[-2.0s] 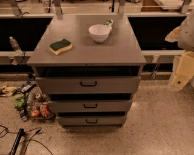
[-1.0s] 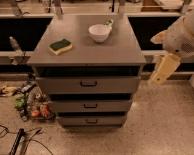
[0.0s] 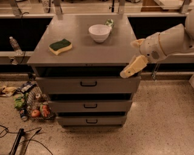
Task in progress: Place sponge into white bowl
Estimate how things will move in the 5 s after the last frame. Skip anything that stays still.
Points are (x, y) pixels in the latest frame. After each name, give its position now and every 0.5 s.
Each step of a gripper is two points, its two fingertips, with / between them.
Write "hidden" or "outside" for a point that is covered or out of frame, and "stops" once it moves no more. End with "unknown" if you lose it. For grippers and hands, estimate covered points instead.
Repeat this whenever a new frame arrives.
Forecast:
robot gripper: (122, 75)/(131, 44) (118, 72)/(127, 42) (114, 66)/(126, 37) (100, 47)/(116, 22) (85, 41)/(104, 18) (71, 42)/(91, 21) (62, 44)/(85, 23) (59, 44)/(84, 25) (56, 46)/(80, 29) (52, 49)/(74, 34) (52, 52)/(72, 38)

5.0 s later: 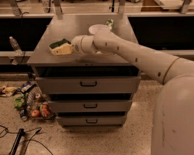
green and yellow sponge: (61, 47) (61, 47) (61, 47) (61, 47) (60, 46) (62, 41) (68, 30) (70, 30) (82, 26) (96, 23) (102, 20)
robot gripper: (52, 52)/(72, 38) (52, 52)/(71, 39) (50, 52)/(68, 40) (50, 52)/(65, 41) (51, 51)/(62, 41) (54, 46)/(62, 38) (61, 36)/(69, 27) (63, 35)/(71, 26) (74, 32)/(82, 24) (87, 28)/(95, 21) (93, 25)/(101, 17)

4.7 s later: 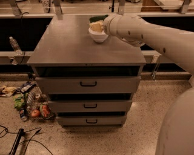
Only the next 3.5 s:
green and yellow sponge: (100, 22) (103, 18) (104, 18) (104, 18) (104, 23) (100, 27) (96, 28) (97, 28)
robot gripper: (91, 27)/(99, 20) (94, 23)/(102, 16) (96, 22)/(104, 15) (96, 22)/(104, 16) (95, 23)/(106, 15) (93, 25)/(109, 15) (95, 23)/(113, 14) (99, 21)/(117, 13)

